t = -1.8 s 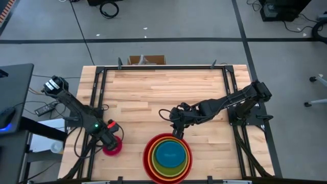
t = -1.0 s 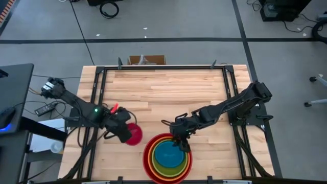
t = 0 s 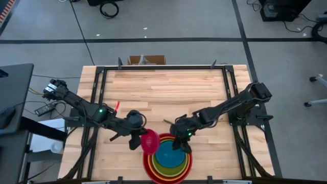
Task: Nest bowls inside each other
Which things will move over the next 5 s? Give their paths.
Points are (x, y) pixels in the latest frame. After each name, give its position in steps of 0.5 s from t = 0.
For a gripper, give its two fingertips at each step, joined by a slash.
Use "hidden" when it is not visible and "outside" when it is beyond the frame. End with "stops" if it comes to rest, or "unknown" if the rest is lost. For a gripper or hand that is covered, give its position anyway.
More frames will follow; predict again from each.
small pink bowl: (150, 142) (152, 139) (158, 147) (163, 151) (168, 154) stops
robot's left gripper: (148, 132)/(148, 132) (150, 130)/(150, 130) (158, 138)/(158, 138) (167, 141)/(167, 141) (166, 145)/(166, 147) (165, 144)/(166, 147) (167, 125)/(167, 128) (164, 122)/(164, 126) (154, 105)/(154, 107) (142, 100)/(142, 100) (137, 97)/(137, 97)
robot's right gripper: (173, 151)/(173, 148) (172, 146)/(172, 145) (173, 130)/(174, 128) (175, 117)/(176, 115) (176, 111)/(177, 110) (176, 111)/(178, 110) (181, 105)/(183, 104) (188, 103)/(189, 101) (175, 113)/(176, 112) (190, 104)/(190, 103) (190, 101)/(190, 101)

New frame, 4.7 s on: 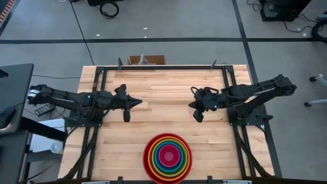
robot's left gripper: (142, 101)/(142, 101) (131, 95)/(131, 95) (134, 94)/(134, 94) (129, 93)/(129, 93) (132, 99)/(132, 99) (128, 103)/(128, 103) (128, 104)/(128, 104) (129, 106)/(129, 106) (129, 105)/(129, 105) (128, 103)/(128, 103) (126, 100)/(126, 100)
robot's right gripper: (190, 107)/(190, 107) (194, 98)/(194, 98) (196, 106)/(196, 106) (205, 106)/(205, 106) (202, 110)/(202, 110) (207, 108)/(207, 108) (206, 109)/(206, 109) (205, 112)/(205, 112) (207, 114)/(207, 114) (207, 115)/(207, 114) (205, 106)/(205, 106)

